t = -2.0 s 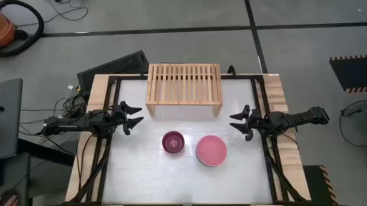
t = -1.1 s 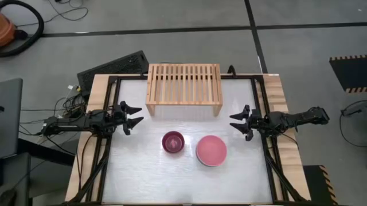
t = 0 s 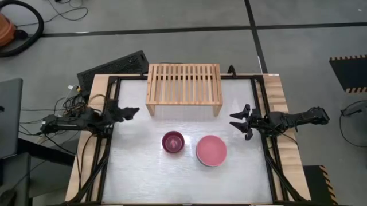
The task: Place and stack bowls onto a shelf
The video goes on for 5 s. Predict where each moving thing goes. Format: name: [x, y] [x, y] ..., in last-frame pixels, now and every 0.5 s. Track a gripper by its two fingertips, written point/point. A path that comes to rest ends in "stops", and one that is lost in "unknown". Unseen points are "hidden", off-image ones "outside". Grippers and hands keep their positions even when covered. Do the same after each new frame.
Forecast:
robot's left gripper: [139, 108]/[133, 109] [145, 92]/[145, 99] [152, 123]/[160, 128] [165, 129]/[171, 136] [165, 136]/[171, 142] [160, 132]/[165, 137] [161, 134]/[166, 138] [162, 136]/[165, 138] [163, 139]/[164, 140] stops

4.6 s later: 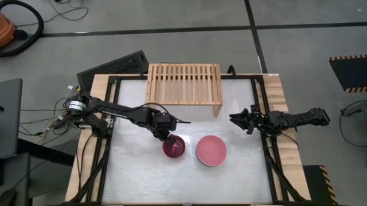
translucent pink bowl: [174, 146] [174, 146] [174, 146] [174, 146] [174, 146] [172, 143] [178, 143] [176, 142] [177, 140] [179, 137] [180, 136]
translucent blue bowl: [174, 147] [174, 147] [174, 147] [174, 147] [174, 147] [172, 144] [178, 144] [176, 142] [177, 140] [179, 138] [180, 137]
robot's left gripper: [166, 138]/[166, 138] [166, 136]/[167, 138] [165, 136]/[169, 141] [165, 138]/[168, 142] [167, 139]/[167, 139] [166, 134]/[166, 134] [170, 135]/[170, 135] [171, 134]/[171, 134] [176, 132]/[176, 132] [173, 130]/[173, 130] [173, 130]/[173, 130]
robot's right gripper: [230, 119]/[230, 116] [230, 119]/[230, 116] [230, 119]/[230, 116] [230, 119]/[230, 116] [230, 119]/[230, 116] [230, 119]/[230, 116] [230, 119]/[230, 116] [228, 120]/[228, 118] [227, 120]/[227, 118] [223, 122]/[223, 119] [208, 128]/[210, 122]

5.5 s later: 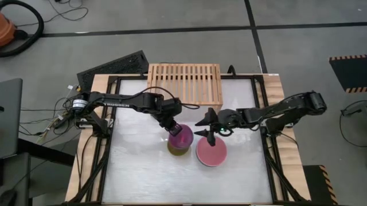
translucent pink bowl: [181, 136] [181, 138] [182, 140] [185, 141] [175, 123] [164, 104] [156, 89] stops
robot's left gripper: [174, 129]/[174, 129] [177, 130]/[177, 130] [178, 130]/[178, 130] [182, 132]/[182, 132] [165, 105]/[165, 105] [147, 83]/[147, 83] [146, 86]/[146, 86] [145, 86]/[145, 86] [144, 88]/[145, 88] [140, 81]/[147, 83] [155, 106]/[158, 114]

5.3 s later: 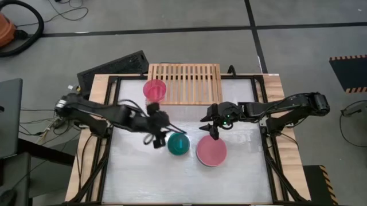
translucent blue bowl: [178, 144] [178, 144] [178, 144] [178, 144] [178, 142] [167, 109] [157, 91] [150, 81] [152, 84] stops
robot's left gripper: [169, 120]/[171, 130] [178, 129]/[178, 137] [176, 130]/[177, 138] [176, 133]/[177, 136] [175, 132]/[175, 132] [162, 105]/[162, 105] [141, 73]/[141, 73] [141, 79]/[141, 79] [145, 79]/[145, 79] stops

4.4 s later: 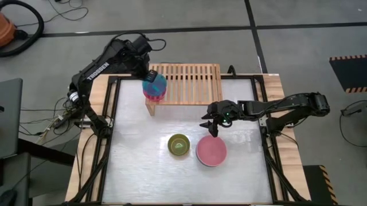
robot's left gripper: [146, 81]/[146, 81] [145, 81]/[145, 81] [146, 80]/[146, 80] [144, 78]/[149, 80] [157, 98]/[158, 103] [169, 121]/[173, 128] [162, 133]/[167, 136] [174, 130]/[178, 134] [174, 129]/[177, 134] [173, 132]/[176, 136] [174, 134]/[175, 136]

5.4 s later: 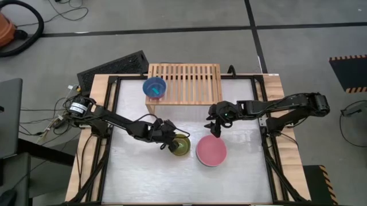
translucent green bowl: [179, 145] [179, 145] [180, 144] [181, 139] [181, 141] [182, 137] [182, 137] [182, 137] [182, 137] [183, 137] [186, 133]
translucent orange bowl: [179, 145] [179, 145] [180, 145] [180, 139] [179, 140] [182, 138] [182, 138] [182, 138] [182, 138] [183, 137] [186, 134]
robot's left gripper: [176, 134]/[176, 134] [174, 132]/[176, 136] [175, 135]/[175, 135] [174, 129]/[174, 129] [176, 130]/[176, 130] [174, 126]/[176, 130] [173, 124]/[177, 128] [175, 126]/[177, 129] [176, 126]/[178, 129] [177, 129]/[177, 129] [179, 124]/[179, 124]

